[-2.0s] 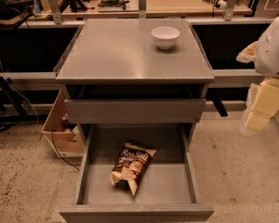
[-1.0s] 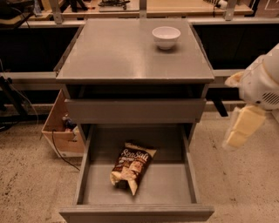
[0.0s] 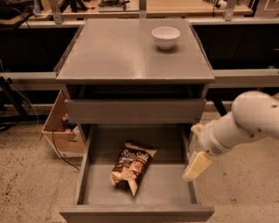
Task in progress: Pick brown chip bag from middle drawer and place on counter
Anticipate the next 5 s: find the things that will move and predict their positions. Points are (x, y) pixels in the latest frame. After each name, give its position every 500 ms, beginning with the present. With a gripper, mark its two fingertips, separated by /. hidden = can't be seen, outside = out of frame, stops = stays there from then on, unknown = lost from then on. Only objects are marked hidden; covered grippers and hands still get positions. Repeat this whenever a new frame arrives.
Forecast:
robot gripper: (186, 179)/(193, 129) (180, 182)/(187, 135) (175, 182)/(185, 139) (166, 182)/(181, 145) (156, 182)/(173, 150) (145, 181)/(162, 152) (135, 179)/(151, 151) (130, 183)/(148, 154) (130, 181)/(144, 158) (131, 176)/(140, 162) (133, 172)/(137, 166)

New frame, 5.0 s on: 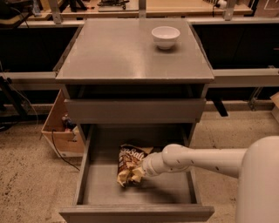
brown chip bag: (133, 165) (139, 161) (151, 150) (159, 144) (162, 140) (164, 132) (167, 121) (158, 97) (146, 70) (132, 60) (123, 61)
robot gripper: (133, 172)/(137, 166) (140, 164)/(143, 160) (153, 152)/(156, 147) (161, 147)/(164, 141) (163, 142)/(166, 135) (167, 132)/(169, 125) (170, 120)/(173, 111) (162, 95)/(165, 85) (152, 66)/(155, 57) (137, 56)/(140, 48) (126, 58)/(128, 51)

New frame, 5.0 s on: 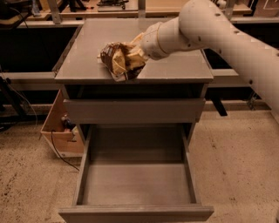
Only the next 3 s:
brown chip bag: (123, 61) (115, 59) (112, 57) (113, 58) stops
robot gripper: (126, 58)/(128, 51) (124, 61)/(126, 53) (125, 64)/(127, 56) (125, 67)/(129, 50) (128, 78)/(137, 33) (142, 69)/(158, 18) (160, 61)/(188, 5)

